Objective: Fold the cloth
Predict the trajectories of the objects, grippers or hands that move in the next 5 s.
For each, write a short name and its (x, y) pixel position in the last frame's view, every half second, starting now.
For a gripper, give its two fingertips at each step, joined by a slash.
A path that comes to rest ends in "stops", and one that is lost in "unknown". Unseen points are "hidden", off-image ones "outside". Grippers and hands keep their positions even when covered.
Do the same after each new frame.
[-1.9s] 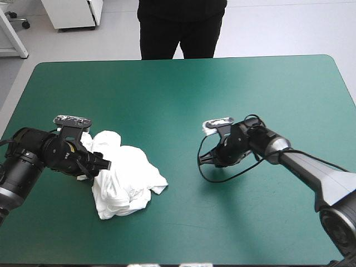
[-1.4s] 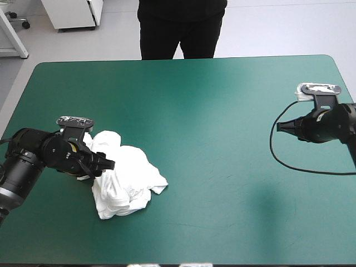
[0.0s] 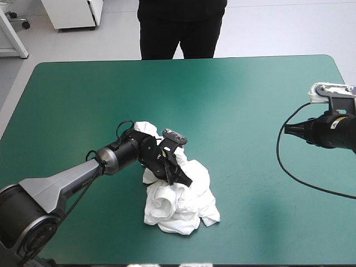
white t-shirt: (177, 186) (182, 186) (187, 187) stops
left gripper: (170, 188)/(160, 184) (166, 174)/(156, 170) (163, 160)/(152, 156) (155, 146)/(142, 144) (152, 132)/(136, 132) (158, 129)/(143, 129) (156, 130)/(147, 131) (152, 130)/(149, 131) stops
right gripper: (306, 140)/(317, 145) (306, 140)/(317, 146) (306, 141)/(317, 147) (306, 141)/(317, 147) (305, 141)/(315, 146) (304, 141)/(314, 146) (295, 148)/(308, 152) (276, 161)/(292, 163) (227, 193)/(243, 193) (218, 220)/(232, 220) (217, 226)/(222, 228)

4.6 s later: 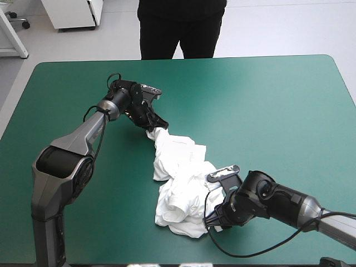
white t-shirt: (189, 187) (189, 184) (193, 165) (210, 124) (217, 81) (211, 82) (215, 124) (218, 158) (219, 161) stops
left gripper: (152, 130)/(149, 131) (149, 128)/(146, 129) (132, 112)/(128, 113) (108, 75)/(105, 78) (86, 38)/(83, 43) outside (56, 21)/(52, 22) (120, 70)/(116, 72) (135, 87)/(131, 88) (135, 93)/(130, 93) (135, 111)/(123, 116)
right gripper: (216, 226)/(230, 226) (221, 218)/(225, 220) (243, 165)/(246, 167) (281, 83)/(284, 87) (309, 36)/(313, 40) outside outside (273, 79)/(276, 81) (266, 85)/(269, 87) (258, 94)/(272, 96) (270, 96)/(288, 100)

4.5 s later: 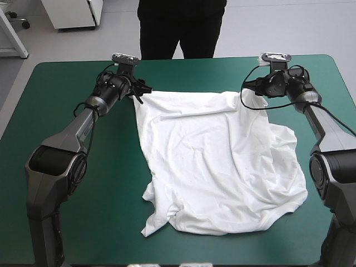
white t-shirt: (218, 161) (218, 161) (218, 161) (218, 161) (218, 161) (218, 161) (218, 161) (218, 161) (218, 161) (218, 161) (215, 153)
left gripper: (135, 93)/(130, 93) (135, 112)/(123, 116) (142, 139)/(123, 146) (155, 192)/(138, 194) (156, 228)/(143, 225) (155, 225)/(150, 224) (155, 224)/(152, 224) (155, 224)/(152, 224) (155, 224)/(152, 224) (154, 222)/(151, 221) (149, 213)/(146, 212)
right gripper: (258, 94)/(272, 96) (271, 96)/(289, 100) (281, 98)/(303, 102) (282, 99)/(303, 103) (283, 99)/(304, 103) (282, 104)/(304, 108) (284, 130)/(305, 135) (291, 174)/(311, 179) (292, 190)/(309, 196) (292, 193)/(303, 197) (291, 193)/(295, 195)

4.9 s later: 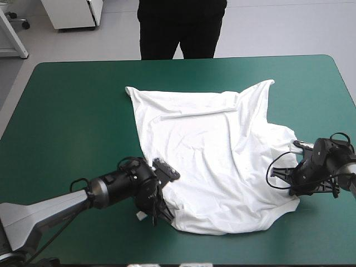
white t-shirt: (217, 160) (207, 123) (197, 87) (191, 60) (203, 92) (209, 118) (206, 127) (203, 136) stops
left gripper: (149, 213)/(146, 212) outside outside outside outside (108, 34)/(104, 36) (123, 54)/(120, 56) (131, 70)/(128, 72) (133, 70)/(118, 72) (113, 72)/(93, 77) (99, 99)/(82, 104)
right gripper: (291, 193)/(295, 195) outside outside outside outside (301, 11)/(305, 15) (282, 45)/(285, 48) (270, 71)/(274, 72) (268, 76)/(279, 79) (269, 87)/(287, 90) (268, 104)/(286, 108)

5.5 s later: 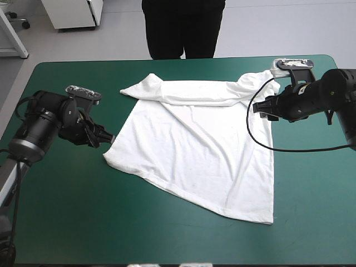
white t-shirt: (203, 138) (203, 138) (203, 138) (203, 138) (203, 138) (203, 138) (203, 138) (199, 131) (190, 100) (185, 81) (184, 73)
left gripper: (108, 144)/(91, 146) (117, 156)/(101, 154) (115, 157)/(105, 156) (113, 157)/(108, 157) (112, 157)/(109, 157) (112, 157)/(109, 157) (112, 157)/(109, 157) (111, 145)/(108, 147) (87, 81)/(84, 85) outside outside
right gripper: (263, 116)/(280, 120) (266, 119)/(283, 122) (263, 147)/(283, 150) (260, 175)/(283, 178) (261, 205)/(282, 209) (263, 218)/(280, 222) (263, 219)/(270, 221) (258, 175)/(261, 177) (283, 83)/(287, 86) outside outside

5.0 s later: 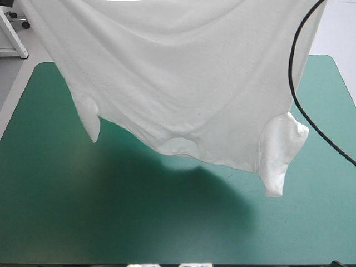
white t-shirt: (184, 72) (165, 86) (175, 39) (180, 56) (185, 78) (188, 103) (187, 125) (187, 145) (187, 155) stops
left gripper: outside outside outside outside (117, 97)/(115, 100) (113, 139)/(111, 142) (106, 185)/(103, 188) (98, 221)/(96, 225) (94, 235)/(91, 241) (94, 217)/(84, 235) (84, 188)/(72, 205)
right gripper: outside outside outside outside (251, 107)/(254, 110) (255, 137)/(258, 140) (263, 179)/(266, 182) (271, 209)/(274, 213) (275, 223)/(279, 229) (277, 204)/(286, 221) (285, 172)/(291, 191)

